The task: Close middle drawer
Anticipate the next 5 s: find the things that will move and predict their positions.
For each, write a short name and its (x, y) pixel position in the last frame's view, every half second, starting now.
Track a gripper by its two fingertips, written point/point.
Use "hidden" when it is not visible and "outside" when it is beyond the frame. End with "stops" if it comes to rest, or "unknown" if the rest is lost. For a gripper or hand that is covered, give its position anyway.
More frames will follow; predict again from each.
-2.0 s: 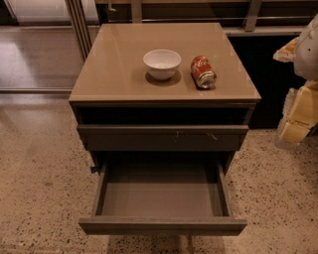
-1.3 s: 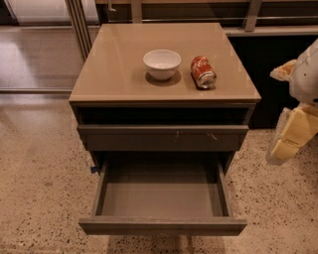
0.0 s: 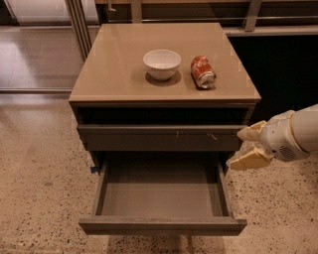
robot gripper: (238, 134)/(228, 164) (234, 144)/(232, 153) (226, 153)/(226, 156) (215, 163)/(215, 166) (207, 171)/(207, 174) (201, 179)/(201, 182) (195, 187)/(195, 190) (189, 200)/(189, 204) (183, 213)/(183, 217) (179, 223)/(179, 226) (180, 226)/(180, 230)

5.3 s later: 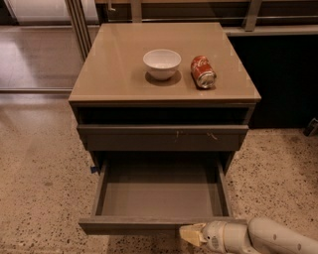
grey drawer: (162, 196) (162, 194) (163, 190) (163, 186) (162, 182) (162, 176) (162, 173) (162, 173) (162, 172) (162, 166) (162, 162)
robot gripper: (180, 228)/(180, 232) (180, 228)/(180, 232) (182, 227)/(182, 230) (181, 221)/(182, 224) (180, 215)/(181, 218) (180, 207)/(180, 210) (181, 200)/(181, 203) (182, 198)/(181, 201) (182, 196)/(181, 199) (182, 187)/(182, 190) (184, 181)/(184, 184)

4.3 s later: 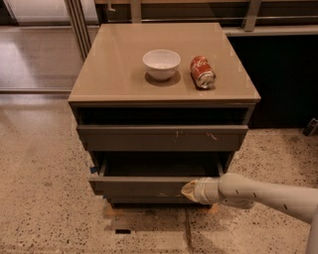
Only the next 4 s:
grey drawer: (162, 167) (162, 163) (162, 160) stops
robot gripper: (182, 189)/(181, 192) (184, 183)/(183, 186) (185, 178)/(185, 181) (187, 175)/(186, 178) (188, 180)/(188, 183) (186, 186)/(186, 189) (186, 189)/(185, 191) (188, 185)/(185, 197) (196, 174)/(182, 212)

